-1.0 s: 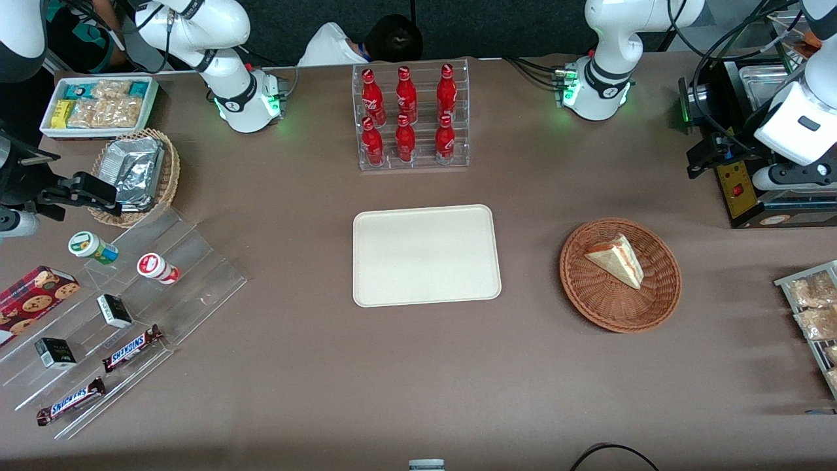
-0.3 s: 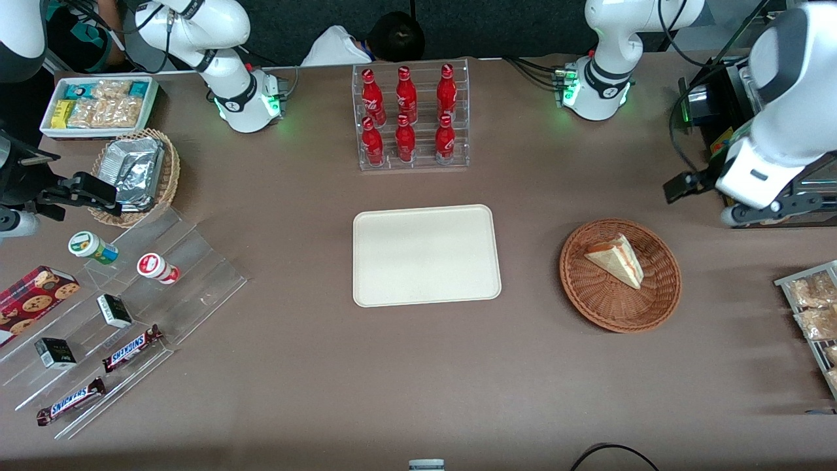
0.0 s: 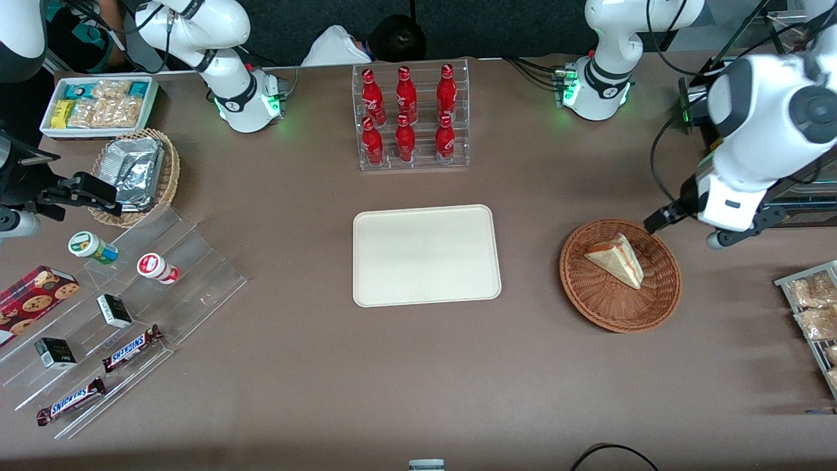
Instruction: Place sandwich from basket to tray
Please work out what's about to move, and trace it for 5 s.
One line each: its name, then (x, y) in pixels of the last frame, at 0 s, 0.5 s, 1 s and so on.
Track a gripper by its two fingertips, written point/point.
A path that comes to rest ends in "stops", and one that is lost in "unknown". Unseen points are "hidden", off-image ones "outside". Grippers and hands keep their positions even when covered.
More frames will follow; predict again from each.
triangular sandwich: (617, 260) (617, 260) (617, 260) (617, 261) (620, 259) (621, 238) (537, 236) (472, 243) (440, 247) (421, 250) (421, 250)
gripper: (650, 230)/(686, 212) (631, 256)/(655, 232) (615, 263)/(636, 240) (609, 266)/(626, 246) (614, 260)/(620, 254) (628, 226)/(632, 222) (529, 216)/(535, 214) (448, 227)/(455, 227) (420, 233)/(426, 233) (417, 237)/(423, 237) (406, 239)/(436, 239)

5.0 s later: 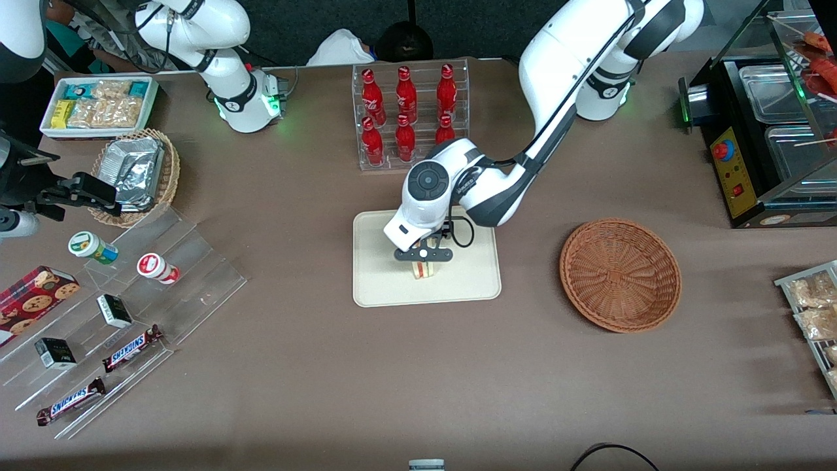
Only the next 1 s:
gripper: (406, 239)/(434, 239) (435, 221)/(476, 215) (529, 191)/(577, 177)

